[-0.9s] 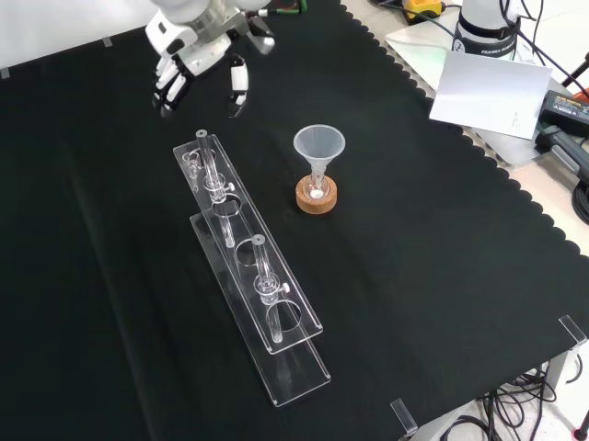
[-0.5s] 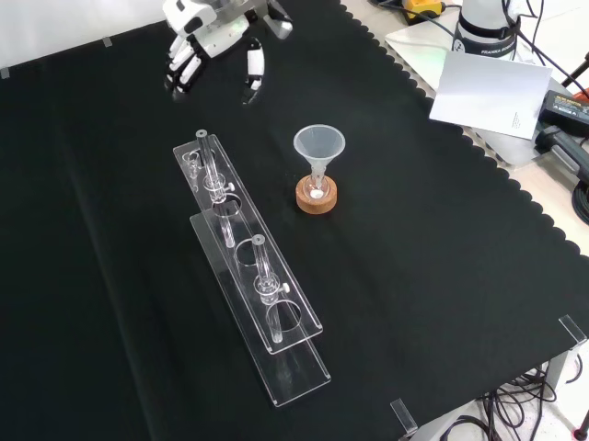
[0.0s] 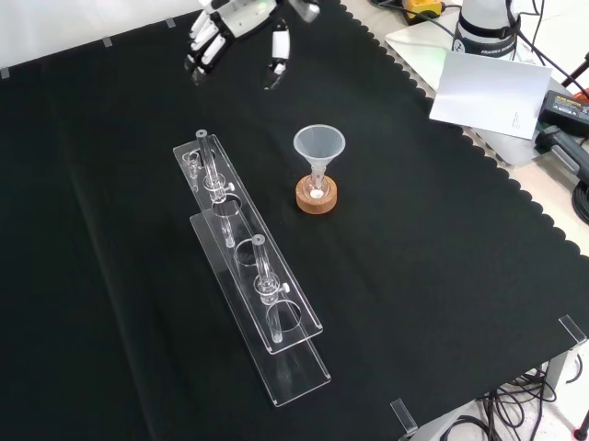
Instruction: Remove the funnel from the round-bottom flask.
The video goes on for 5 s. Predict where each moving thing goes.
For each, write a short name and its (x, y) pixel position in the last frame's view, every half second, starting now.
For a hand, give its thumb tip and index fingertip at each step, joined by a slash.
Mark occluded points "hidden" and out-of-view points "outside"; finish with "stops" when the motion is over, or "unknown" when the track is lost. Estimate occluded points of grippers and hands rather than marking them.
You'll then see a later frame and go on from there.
translucent plastic funnel: (319, 148) (319, 148) (319, 148) (319, 148) (319, 148) (319, 148) (319, 148) (320, 148) (326, 146) (327, 138) (327, 118)
white five-fingered robot hand: (269, 87)/(198, 82) (318, 88)/(246, 84) (360, 103)/(287, 102) (372, 119)/(297, 121) (375, 135)/(299, 140) (371, 143)/(293, 150) (364, 148)/(288, 155) (360, 154)/(287, 162) (358, 155)/(296, 159) (356, 150)/(298, 150) (356, 132)/(296, 129)

